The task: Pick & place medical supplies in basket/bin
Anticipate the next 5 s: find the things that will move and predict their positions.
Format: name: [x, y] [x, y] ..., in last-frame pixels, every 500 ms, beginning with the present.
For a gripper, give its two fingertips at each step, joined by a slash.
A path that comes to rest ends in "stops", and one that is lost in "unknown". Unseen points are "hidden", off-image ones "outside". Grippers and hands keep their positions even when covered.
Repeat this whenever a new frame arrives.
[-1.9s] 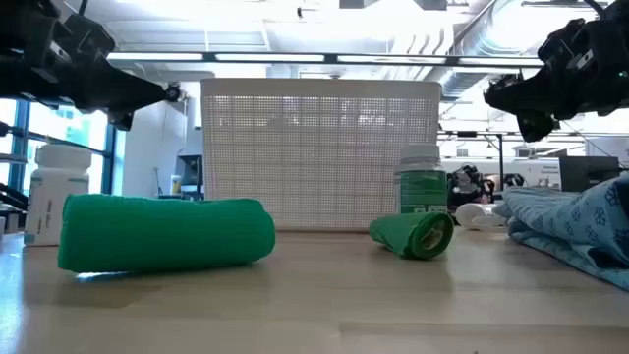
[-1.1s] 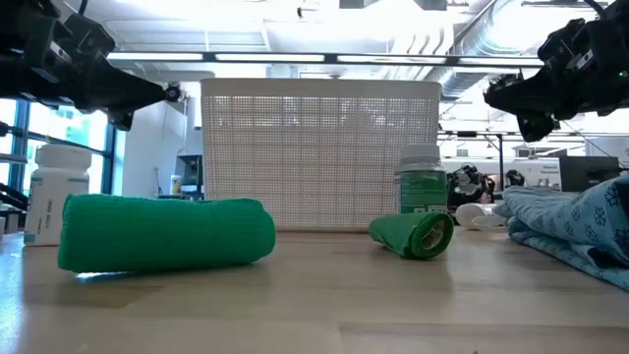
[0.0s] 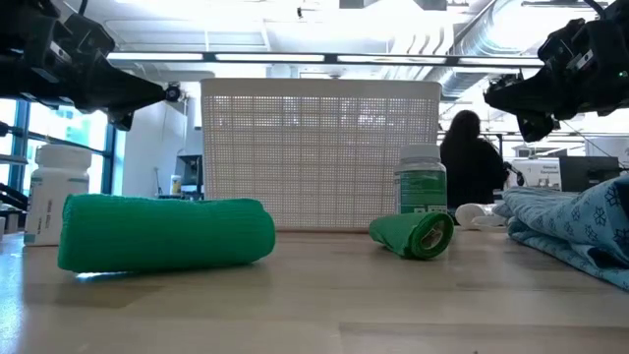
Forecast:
robot's left gripper: [165, 87]/[160, 79] [165, 87]/[160, 79] [165, 87]/[160, 79] [166, 87]/[160, 80] [167, 62]/[164, 50] [187, 4]/outside outside outside outside outside outside
robot's right gripper: [485, 100]/[485, 100] [485, 100]/[485, 100] [485, 100]/[485, 100] [485, 100]/[485, 100] [485, 100]/[485, 100] [478, 73]/[478, 73] outside outside outside outside outside

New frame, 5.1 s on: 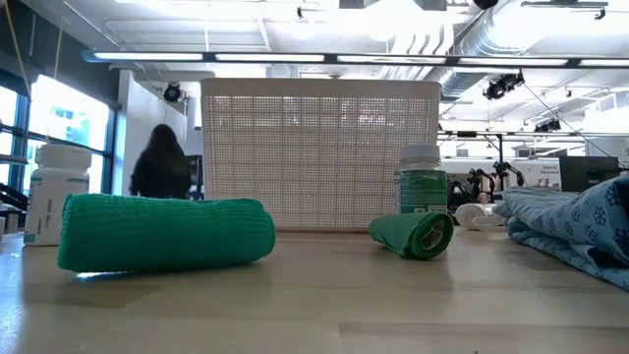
robot's right gripper: outside outside [428, 15]/[444, 49] [381, 48]/[405, 78] [414, 49]/[439, 58] [399, 113]/[447, 116] [394, 150]/[445, 151] [389, 152]/[438, 151] [402, 173]/[451, 170] [400, 170]/[441, 169] [398, 168]/[436, 165]

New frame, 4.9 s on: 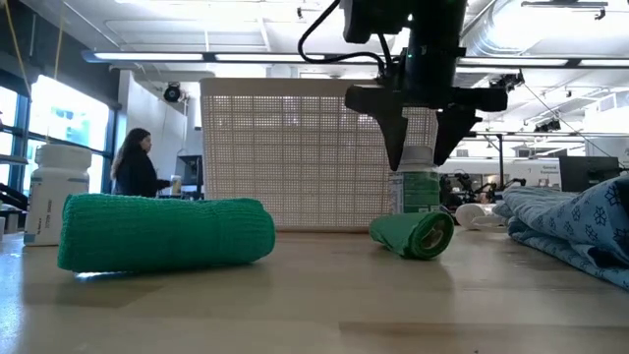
green-labelled pill bottle: [415, 191] [414, 191] [411, 190] [412, 190] [412, 191] [413, 191] [413, 191] [413, 191] [413, 191] [427, 191] [431, 189]
robot's right gripper: [398, 168]/[436, 166] [400, 167]/[432, 164] [408, 165]/[432, 162] [408, 146]/[433, 148] [445, 47]/[466, 63] [443, 67]/[453, 73] [412, 122]/[443, 128] [399, 159]/[436, 164] [390, 157]/[429, 161] [397, 170]/[432, 173] [399, 168]/[431, 171]

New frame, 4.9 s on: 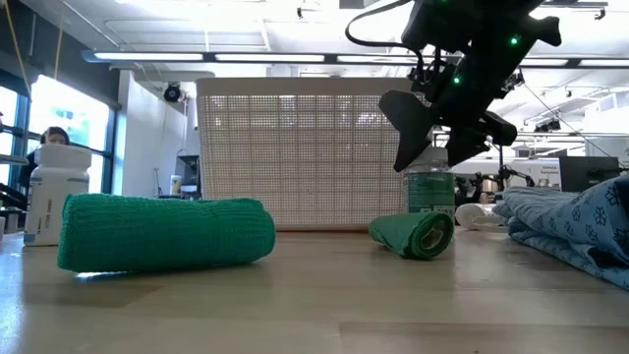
green-labelled pill bottle: [429, 191] [437, 184] [444, 178] [410, 47] [360, 0] [346, 68] [332, 136] [339, 161] [346, 183] [348, 187] [351, 189]
robot's right gripper: [399, 168]/[431, 171] [404, 170]/[426, 172] [410, 156]/[432, 162] [385, 9]/[397, 40] outside [315, 39]/[326, 49] [314, 104]/[326, 111] [327, 128]/[343, 135] [333, 144]/[348, 148] [330, 135]/[338, 137] [331, 80]/[339, 86]

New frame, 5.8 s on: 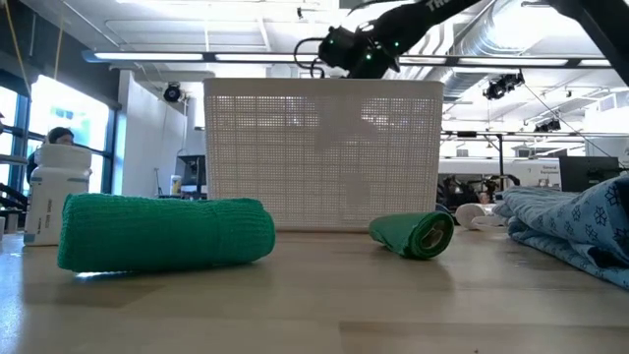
robot's left gripper: outside outside outside outside outside outside outside outside outside [141, 29]/[166, 24] [117, 29]/[136, 8]
robot's right gripper: [315, 148]/[315, 148] [328, 168]/[328, 168] [343, 170]/[343, 170] [358, 171]/[358, 171] [357, 169]/[357, 169] [351, 185]/[351, 185] [371, 182]/[371, 182] [360, 181]/[360, 181] [348, 111]/[348, 111] [365, 34]/[365, 34] [388, 5]/[388, 5]

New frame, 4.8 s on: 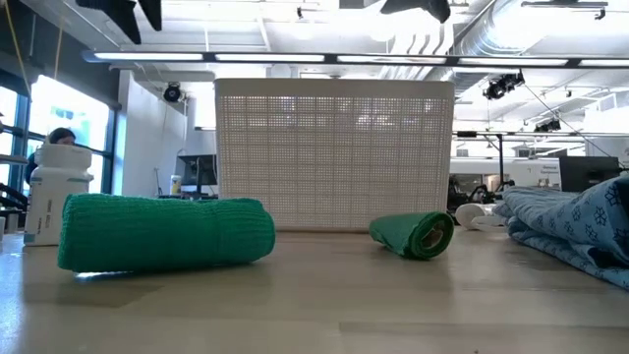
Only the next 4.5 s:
white pill bottle: [58, 196] [58, 196] [58, 196] [58, 196] [58, 196] [58, 196] [57, 196] [50, 195] [64, 174] [202, 43]
robot's left gripper: [134, 31]/[157, 15] [102, 19]/outside [97, 63]/[56, 39] [100, 103]/[8, 77] [94, 140]/outside [118, 139]/[26, 129] [96, 161]/outside [88, 158]/[9, 151] [89, 146]/[23, 138] [218, 16]/outside
robot's right gripper: [381, 11]/[381, 11] [404, 3]/[404, 3] outside outside outside outside outside outside outside [460, 5]/[460, 5]

